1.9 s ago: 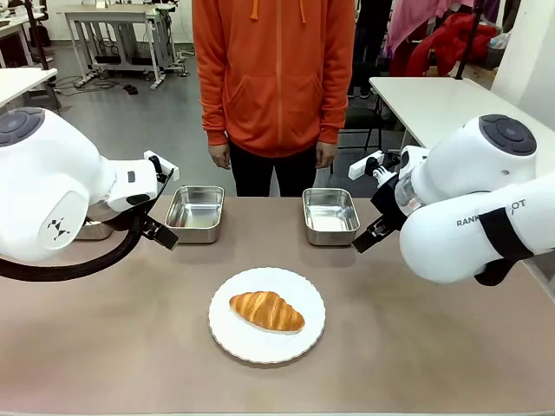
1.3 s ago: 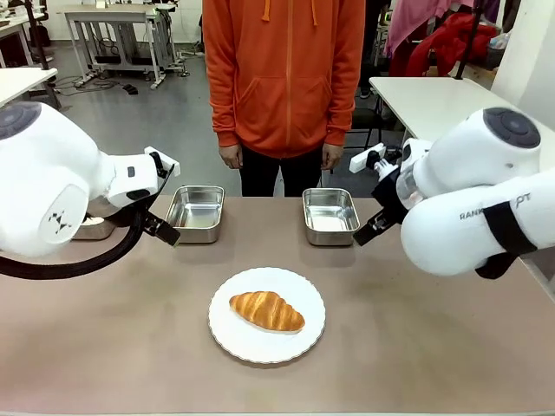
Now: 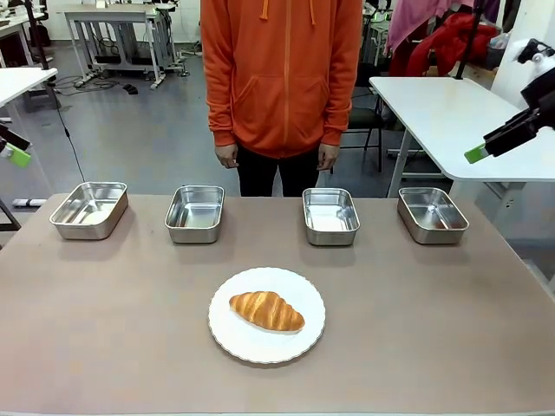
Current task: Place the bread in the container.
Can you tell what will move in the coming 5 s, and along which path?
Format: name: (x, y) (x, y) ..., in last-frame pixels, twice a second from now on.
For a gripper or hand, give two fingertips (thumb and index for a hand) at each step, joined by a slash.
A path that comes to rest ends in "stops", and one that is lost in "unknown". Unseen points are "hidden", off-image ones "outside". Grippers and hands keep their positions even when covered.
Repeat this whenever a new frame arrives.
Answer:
robot's left gripper: (22, 165)/(22, 149) outside outside stops
robot's right gripper: (484, 144)/(466, 158) (508, 127)/(491, 140) (529, 117)/(518, 126) (540, 115)/(530, 121) stops

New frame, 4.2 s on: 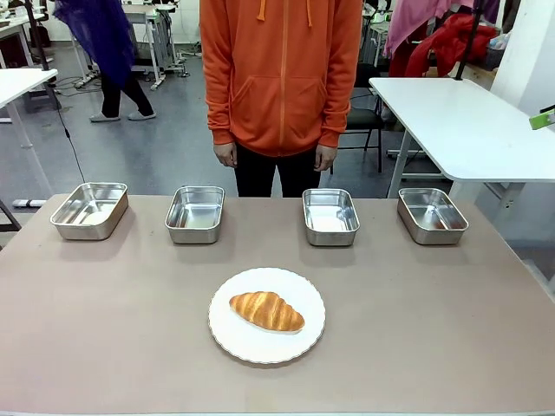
hand on the left: (235, 162)/(235, 167) (238, 161)/(238, 166) (239, 161)/(238, 166) (239, 165)/(238, 170) (239, 166)/(238, 172) (239, 168)/(238, 173) (238, 166)/(237, 171) (238, 165)/(237, 170) (241, 164)/(240, 169) (254, 163)/(254, 169) (266, 165)/(265, 172)
hand on the right: (317, 166)/(315, 171) (319, 164)/(317, 169) (320, 163)/(318, 167) (321, 164)/(319, 170) (322, 165)/(320, 171) (323, 166)/(320, 172) (321, 166)/(319, 171) (320, 165)/(318, 170) (357, 168)/(368, 173) (393, 176)/(412, 184) (397, 180)/(415, 187)

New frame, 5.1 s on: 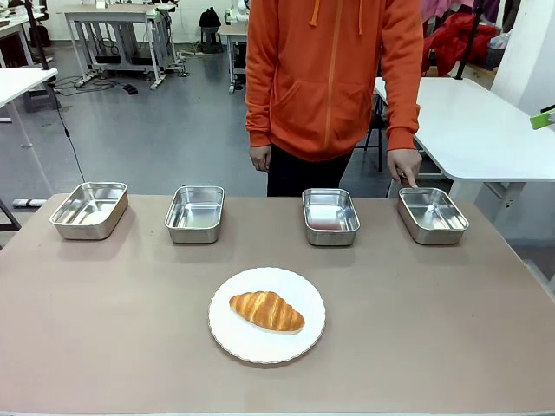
hand on the left: (268, 166)/(267, 172) (258, 162)/(257, 169) (246, 164)/(245, 171) (233, 166)/(233, 172) stops
robot's right gripper: (542, 116)/(531, 123) (527, 113)/(515, 120) (435, 145)/(414, 155) (361, 205)/(336, 222) (373, 198)/(348, 214) (320, 229)/(294, 250) (273, 258)/(246, 284) (272, 261)/(245, 287) (279, 278)/(254, 308) (276, 285)/(252, 314) (270, 297)/(248, 328)

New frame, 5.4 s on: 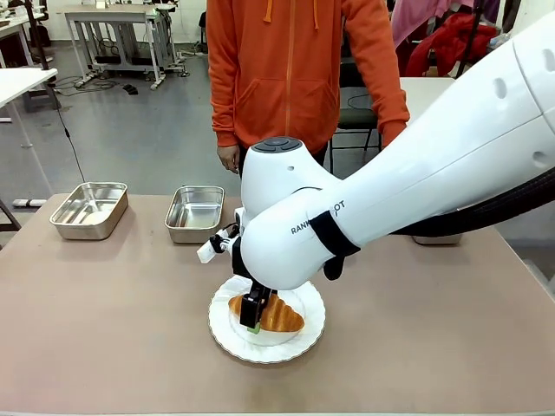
croissant: (266, 312) (267, 310) (267, 308) (265, 297) (343, 185) (375, 179) (404, 175) (418, 179) (433, 182) (437, 186) (434, 191)
robot's right gripper: (272, 299)/(253, 332) (272, 303)/(258, 328) (270, 305)/(261, 322) (268, 295)/(259, 310) (340, 191)/(326, 199) (407, 182)/(393, 187) (402, 176)/(387, 182) (439, 168)/(424, 172) (447, 177)/(433, 179) (439, 191)/(426, 194) (436, 197)/(424, 199)

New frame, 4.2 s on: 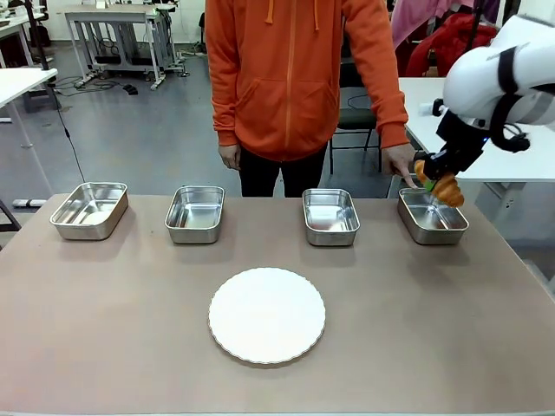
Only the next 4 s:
croissant: (439, 184) (436, 188) (433, 192) (429, 200) (424, 214) stops
hand on the right: (389, 173)/(415, 187) (389, 173)/(414, 187) (389, 173)/(413, 187) (389, 173)/(412, 186) (389, 173)/(412, 186) (389, 174)/(413, 187) (389, 174)/(411, 185) (343, 171)/(351, 177) (326, 167)/(326, 172)
robot's right gripper: (440, 188)/(427, 191) (437, 191)/(425, 193) (439, 196)/(420, 200) (441, 196)/(415, 201) (443, 198)/(415, 202) (445, 199)/(416, 202) (443, 199)/(414, 202) (439, 189)/(409, 192) (440, 187)/(403, 186)

